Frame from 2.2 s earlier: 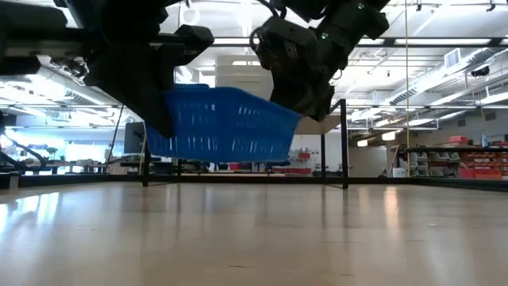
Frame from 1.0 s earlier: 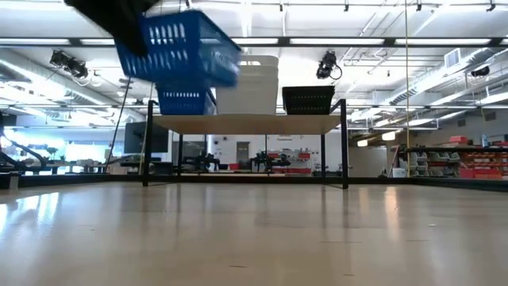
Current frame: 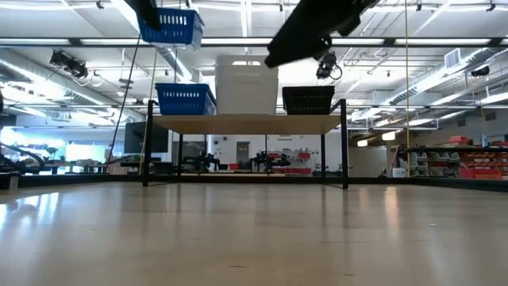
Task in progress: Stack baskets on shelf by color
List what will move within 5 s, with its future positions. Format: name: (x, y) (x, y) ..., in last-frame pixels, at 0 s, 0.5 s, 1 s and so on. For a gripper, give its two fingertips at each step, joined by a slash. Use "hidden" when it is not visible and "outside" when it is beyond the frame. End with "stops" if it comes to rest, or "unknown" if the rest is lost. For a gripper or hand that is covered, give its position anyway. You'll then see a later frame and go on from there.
blue plastic basket: (171, 28) (170, 39) (171, 44) (178, 51) (183, 59) (185, 69) (186, 78) (187, 85) (187, 86) (187, 91) (187, 94)
robot's left gripper: (160, 29)/(159, 29) (160, 39)/(160, 39) (160, 41)/(160, 42) (173, 47)/(173, 47) (175, 51)/(175, 51) (176, 61)/(176, 61) (174, 82)/(174, 82) (178, 81)/(177, 81) (179, 79)/(177, 79) stops
robot's right gripper: (270, 54)/(267, 66) (267, 8)/(263, 29) stops

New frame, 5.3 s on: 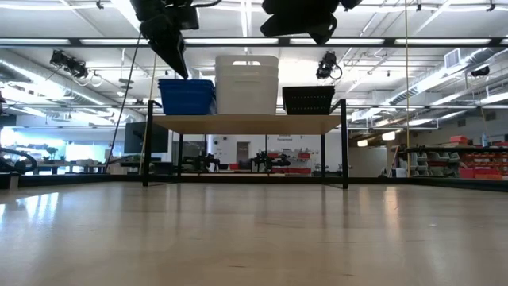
robot's left gripper: (188, 77)/(185, 76) (203, 52)/(202, 48) (231, 15)/(229, 8) (262, 21)/(261, 13) outside outside outside outside stops
robot's right gripper: (267, 12)/(264, 33) (260, 44)/(263, 57) (262, 28)/(264, 42) (304, 45)/(304, 53) (313, 38)/(315, 39) (312, 66)/(312, 67) (304, 96)/(304, 98) (304, 91)/(303, 95) (308, 92)/(307, 96) (318, 95)/(317, 99) (323, 98)/(322, 101)

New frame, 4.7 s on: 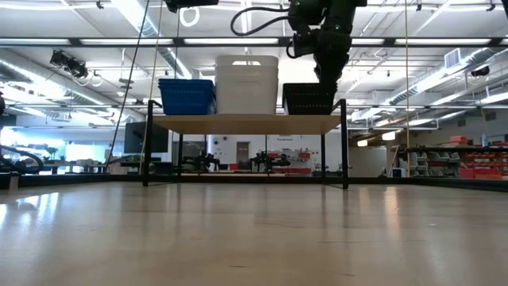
robot's left gripper: outside (218, 0)/outside (219, 2)/outside (244, 18)/(245, 12) (244, 11)/(244, 10) (201, 51)/(201, 51) (153, 60)/(153, 60) (144, 65)/(144, 64) (139, 64)/(138, 63) (141, 67)/(141, 67) (143, 72)/(143, 72)
robot's right gripper: (322, 96)/(321, 100) (323, 98)/(322, 101) (313, 61)/(313, 66) (290, 43)/(288, 53) (324, 53)/(323, 56) (352, 75)/(352, 76) (368, 80)/(367, 81) (389, 91)/(389, 91) (395, 91)/(394, 91) (392, 84)/(391, 84) (394, 93)/(393, 93)

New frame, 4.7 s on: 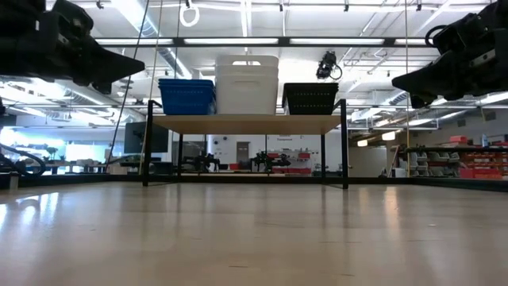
robot's right gripper: (392, 84)/(391, 84) (393, 89)/(392, 89) (392, 96)/(391, 97) (394, 71)/(394, 71) (399, 58)/(398, 59) stops

